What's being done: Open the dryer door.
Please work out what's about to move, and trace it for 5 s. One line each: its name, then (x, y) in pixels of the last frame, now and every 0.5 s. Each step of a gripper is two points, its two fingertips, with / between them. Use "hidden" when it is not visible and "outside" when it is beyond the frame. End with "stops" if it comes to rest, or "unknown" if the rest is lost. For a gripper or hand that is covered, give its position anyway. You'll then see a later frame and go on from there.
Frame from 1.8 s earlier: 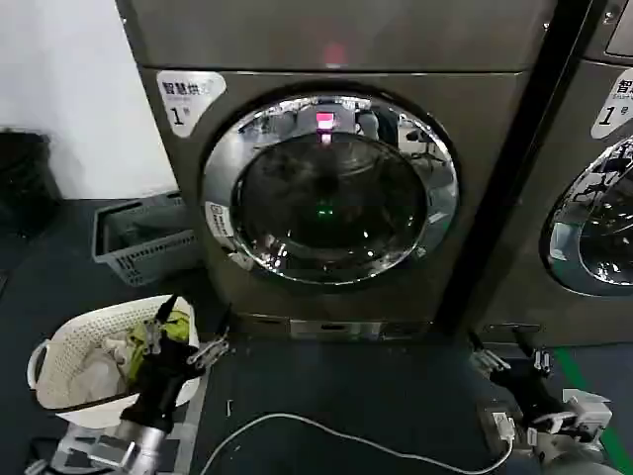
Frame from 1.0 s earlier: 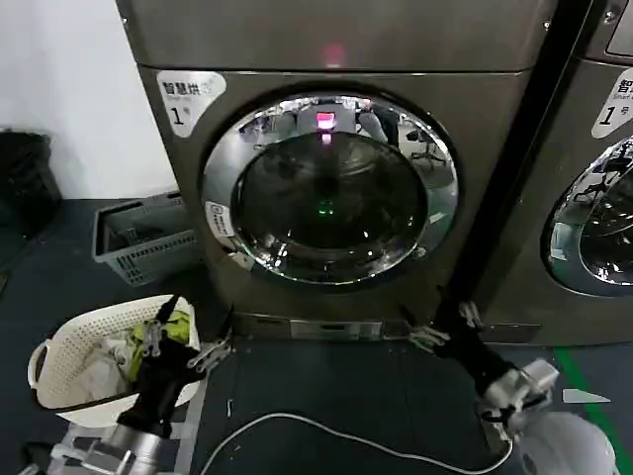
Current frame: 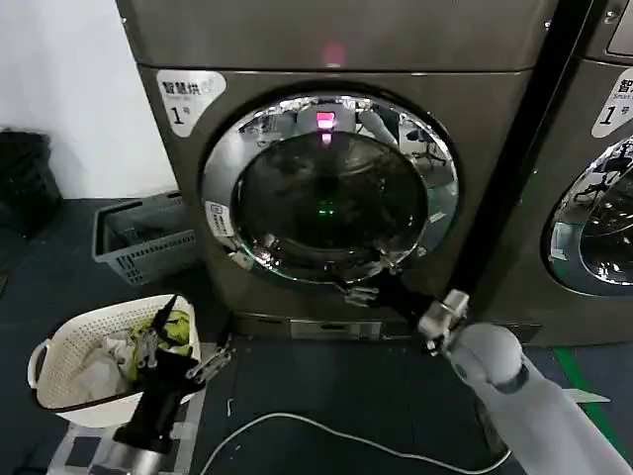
round chrome-rimmed dryer door: (330, 191) (330, 191) (330, 191) (330, 191) (330, 191) (330, 191) (327, 197) (328, 217) (333, 241) (340, 261) (351, 276)
left gripper: (177, 294)/(233, 312) (174, 294)/(230, 311) (173, 295)/(228, 313) (171, 297)/(225, 315) (168, 299)/(224, 317) (162, 300)/(219, 315) (144, 297)/(202, 311) (113, 289)/(173, 301) (100, 279)/(157, 291) (131, 265)/(182, 280) (184, 240)/(226, 259)
right gripper: (325, 270)/(364, 244) (296, 265)/(331, 233) (265, 258)/(300, 223) (236, 250)/(269, 217) (217, 243)/(246, 215) (210, 250)/(238, 218) (213, 283)/(230, 237) (232, 334)/(238, 275) (274, 370)/(270, 305) (344, 364)/(349, 303) (432, 332)/(469, 283)

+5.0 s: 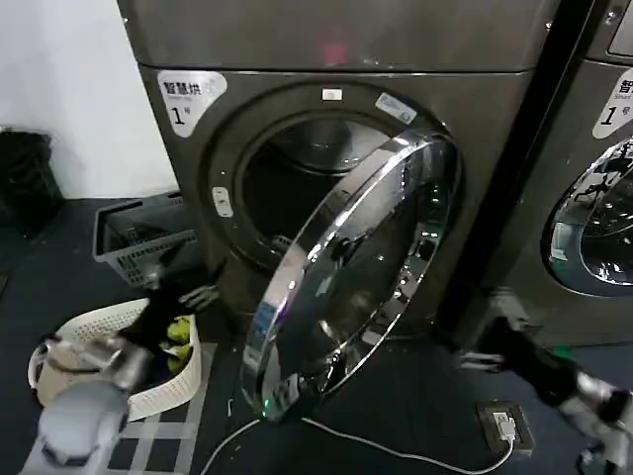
round chrome-rimmed dryer door: (351, 276) (359, 284) (389, 296) (499, 312) (564, 290) (566, 279) (568, 269) (570, 260) stops
left gripper: (184, 240)/(226, 259) (262, 245)/(300, 275) (337, 249)/(372, 287) (402, 250)/(440, 293) (455, 258)/(490, 314) (443, 269)/(476, 326) (432, 280)/(462, 338) (399, 290)/(424, 346) (281, 292)/(293, 334) (205, 289)/(207, 306) (199, 277)/(195, 290)

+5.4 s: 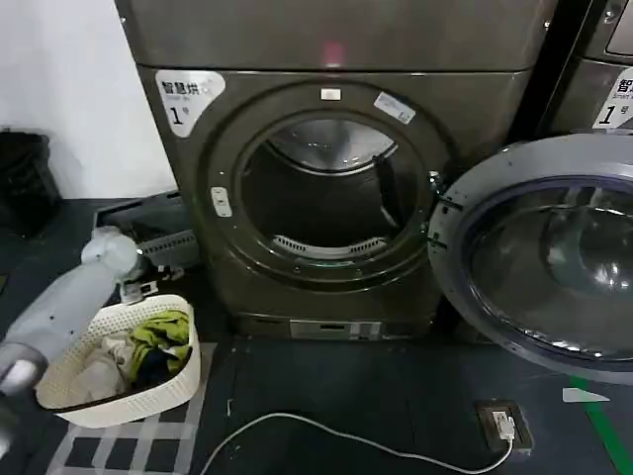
left gripper: (194, 268)/(186, 277) (184, 271)/(176, 279) (162, 275)/(154, 283) (147, 292)/(138, 296) (142, 297)/(133, 301) (139, 298)/(129, 302) (134, 302)/(124, 306) (134, 305)/(124, 309) (137, 306)/(127, 310) (142, 306)/(132, 311) (146, 310)/(136, 315)

